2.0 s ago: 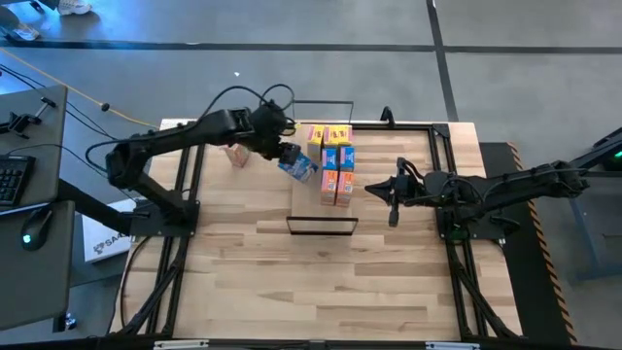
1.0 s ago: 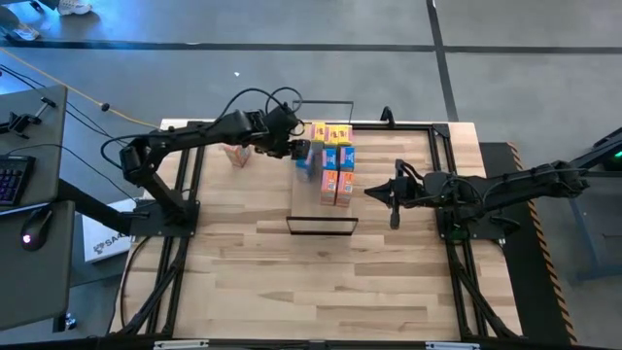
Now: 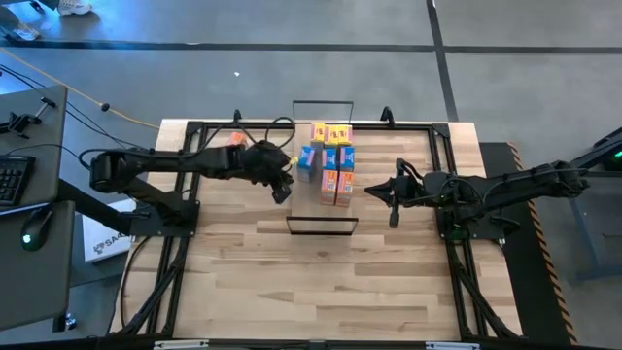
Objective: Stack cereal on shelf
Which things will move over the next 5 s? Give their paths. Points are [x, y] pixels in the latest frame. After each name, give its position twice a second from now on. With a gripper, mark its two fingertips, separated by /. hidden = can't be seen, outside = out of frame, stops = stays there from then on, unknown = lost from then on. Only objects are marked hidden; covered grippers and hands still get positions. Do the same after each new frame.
orange cereal box: [236, 150] [236, 150] [236, 150] [236, 150] [236, 150] [236, 150] [236, 150] [236, 150] [236, 150] [242, 158] [249, 168]
robot's left gripper: [291, 178]/[293, 181] [300, 172]/[300, 172] [308, 172]/[308, 172] [297, 166]/[297, 166] [307, 162]/[307, 162] [293, 160]/[293, 160] [244, 147]/[248, 150] [228, 142]/[241, 150] [227, 141]/[239, 151] [231, 147]/[240, 154] [235, 162]/[243, 166]

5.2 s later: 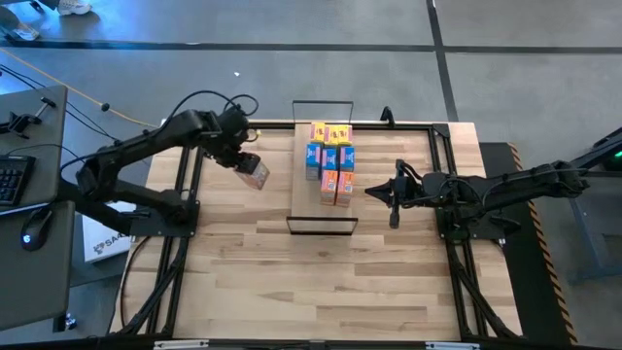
orange cereal box: [252, 172] [278, 178] [299, 183] [306, 191] [305, 195] [305, 195] [305, 195] [307, 192] [311, 189] [314, 186] [314, 185]
robot's left gripper: [240, 166]/[249, 170] [270, 174]/[278, 176] [285, 180]/[294, 181] [291, 181]/[302, 183] [291, 179]/[299, 187] [285, 190]/[289, 202] [288, 201]/[288, 204] [299, 201]/[299, 201] [311, 198]/[311, 198] [316, 197]/[316, 197] [316, 193]/[316, 193]

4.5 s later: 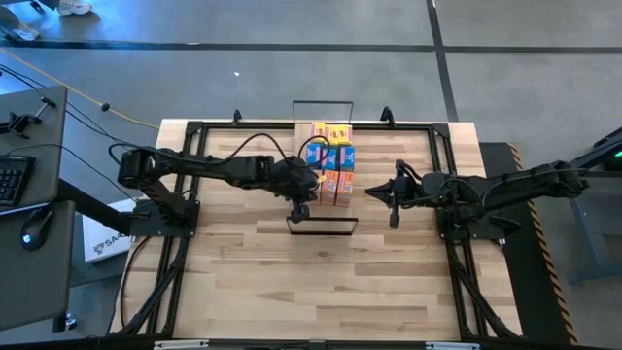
robot's left gripper: [316, 197]/[316, 197] [316, 193]/[316, 193] [305, 190]/[305, 190] [285, 182]/[285, 183] [270, 179]/[270, 179] [257, 176]/[257, 176] [247, 173]/[247, 173] [239, 166]/[240, 166] stops
robot's right gripper: [365, 191]/[365, 191] [365, 192]/[365, 192] [364, 191]/[364, 191] [364, 183]/[364, 183] [374, 181]/[374, 181] [381, 180]/[381, 180] [392, 181]/[392, 181] [392, 178]/[392, 178] stops

